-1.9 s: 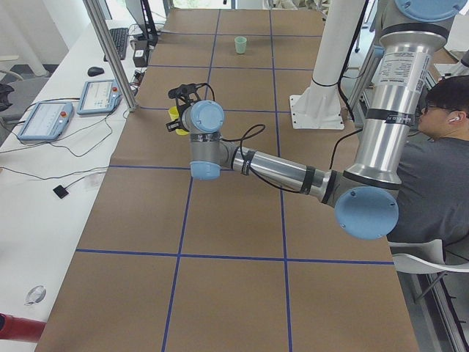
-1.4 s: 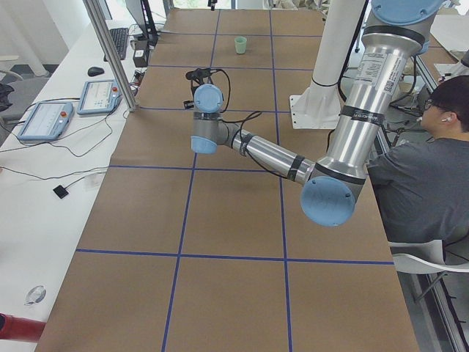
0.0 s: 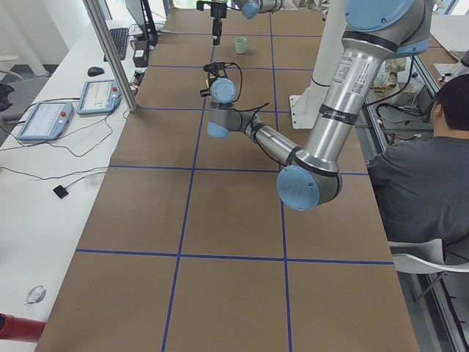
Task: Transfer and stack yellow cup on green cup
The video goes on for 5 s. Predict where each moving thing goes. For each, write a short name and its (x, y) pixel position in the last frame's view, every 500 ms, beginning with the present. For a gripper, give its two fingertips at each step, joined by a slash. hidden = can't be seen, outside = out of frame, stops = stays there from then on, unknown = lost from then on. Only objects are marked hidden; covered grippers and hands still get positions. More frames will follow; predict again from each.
yellow cup: (213, 87) (219, 87) (222, 86) (224, 84) stops
robot's left gripper: (208, 92)/(222, 90) (214, 92)/(228, 89) (216, 90)/(229, 87) (219, 87)/(232, 85) (220, 86)/(234, 84) (220, 86)/(234, 84) (221, 87)/(234, 84) (221, 87)/(234, 85) (222, 88)/(235, 85) (224, 86)/(237, 84) (223, 85)/(239, 82)
robot's right gripper: (215, 47)/(217, 46) (223, 61)/(226, 59) (226, 69)/(229, 65) (224, 72)/(227, 68) (222, 75)/(226, 71) (222, 77)/(225, 73) (225, 80)/(228, 75) (227, 82)/(229, 78) stops

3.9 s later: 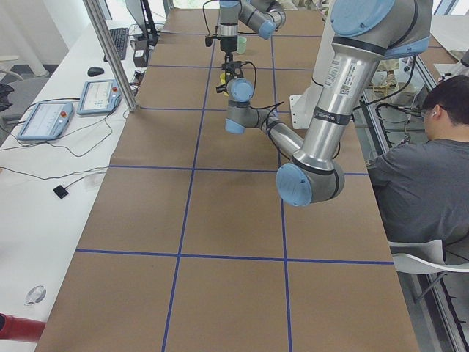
yellow cup: (227, 83) (227, 82) (226, 82) (225, 79) (222, 69) (216, 57) (210, 45) (213, 38) (217, 34) (223, 29) (230, 30)
robot's left gripper: (222, 88)/(235, 85) (224, 87)/(237, 84) (224, 85)/(238, 83) (222, 87)/(240, 83) (221, 90)/(239, 87) (209, 105)/(226, 99) (187, 135)/(202, 125) (173, 180)/(186, 165) (167, 220)/(181, 202) (169, 247)/(184, 226) (174, 255)/(189, 233)
robot's right gripper: (228, 82)/(228, 80) (227, 82)/(227, 81) (226, 81)/(226, 80) (228, 78)/(228, 77) (225, 68)/(226, 67) (214, 54)/(214, 54) (209, 42)/(209, 42) (210, 33)/(210, 33) (217, 29)/(217, 28) (221, 28)/(221, 28) (229, 29)/(229, 28)

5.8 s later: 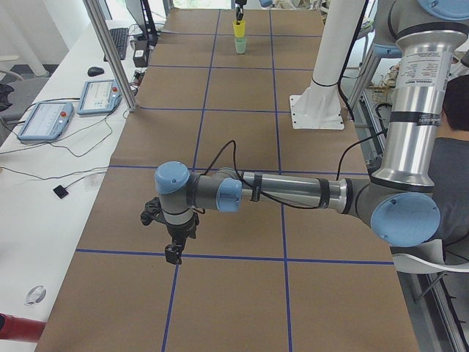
yellow cup: (239, 29) (239, 30) (239, 32) (240, 34) (241, 42) stops
robot's left gripper: (178, 262)/(192, 239) (178, 262)/(192, 239) (178, 261)/(191, 239) (178, 261)/(191, 238) (178, 261)/(191, 238) (178, 262)/(192, 239) (181, 265)/(194, 242) (185, 261)/(196, 236) (191, 256)/(202, 231) (202, 261)/(213, 235) (208, 264)/(218, 239)
robot's right gripper: (237, 28)/(237, 28) (237, 29)/(237, 29) (237, 32)/(237, 32) (237, 33)/(237, 33) (238, 34)/(236, 31) (235, 27)/(233, 22) (233, 10)/(230, 4) (238, 8)/(235, 1) stops

